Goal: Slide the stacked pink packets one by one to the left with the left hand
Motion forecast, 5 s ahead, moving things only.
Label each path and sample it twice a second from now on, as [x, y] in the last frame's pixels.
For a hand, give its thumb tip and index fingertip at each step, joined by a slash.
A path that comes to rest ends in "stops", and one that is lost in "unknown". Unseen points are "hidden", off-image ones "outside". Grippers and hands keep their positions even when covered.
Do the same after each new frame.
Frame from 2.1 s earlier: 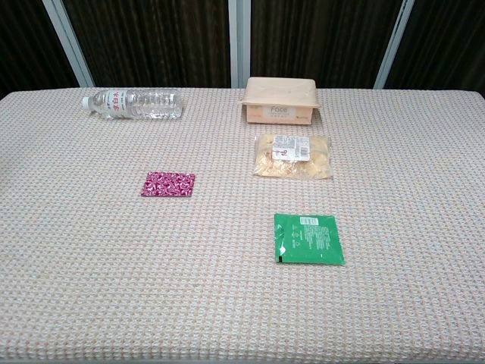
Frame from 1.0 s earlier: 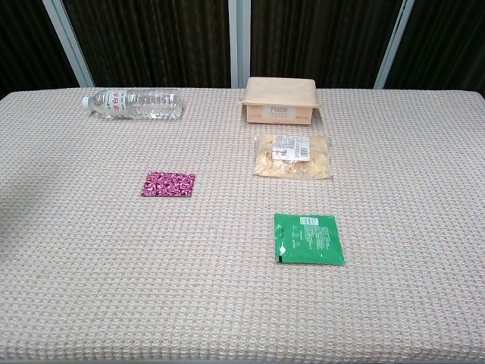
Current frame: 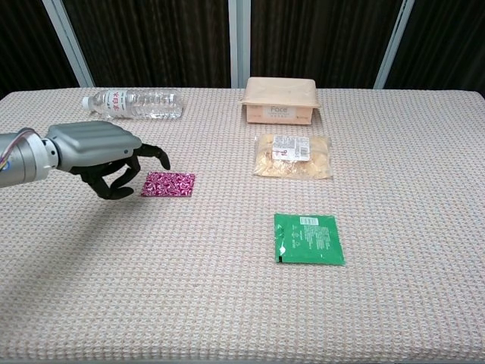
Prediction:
pink patterned packet: [168, 184] [168, 184] [140, 185] [134, 185] [125, 186] [104, 187] stops
pink patterned packet: [168, 184] [168, 184] [164, 184] [164, 184] [161, 184] [160, 184] [160, 184] [159, 187] [160, 190] [160, 190] [158, 205]
left robot hand: [133, 190]/[168, 168] [139, 204]/[174, 186] [93, 204]/[130, 187] [108, 198]/[143, 177] [96, 209]/[134, 190] [72, 205]/[109, 186] [123, 193]/[155, 172] [129, 204]/[163, 187] [130, 206]/[164, 187] [126, 207]/[157, 188] [121, 221]/[155, 202]

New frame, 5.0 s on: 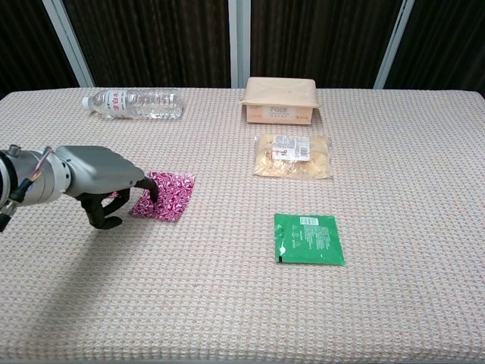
pink patterned packet: [158, 205] [154, 213] stops
pink patterned packet: [169, 185] [169, 185] [169, 185] [169, 185] [169, 185] [169, 185] [165, 179] [134, 165] [93, 180] [104, 184] [106, 183]
left robot hand: [121, 221]/[155, 202] [124, 206]/[158, 183] [150, 197]/[176, 167] [164, 197]/[184, 168] [161, 199]/[179, 171] [160, 198]/[177, 171] [155, 191]/[171, 166] [124, 176]/[138, 152] [83, 192]/[95, 168] [89, 196]/[102, 172] [95, 195]/[108, 170]

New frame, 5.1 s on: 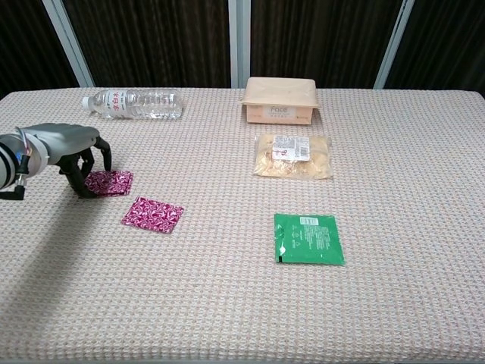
pink patterned packet: [153, 215] [153, 215] [153, 215] [153, 215] [151, 211] [138, 199] [113, 182] [107, 182] stops
left robot hand: [96, 195]/[108, 170] [101, 197]/[115, 168] [126, 216]/[149, 183] [138, 229]/[161, 197] [139, 226]/[158, 196] [126, 214]/[142, 185] [104, 197]/[114, 169] [98, 195]/[105, 170] [98, 197]/[106, 172] [94, 188]/[103, 160] outside

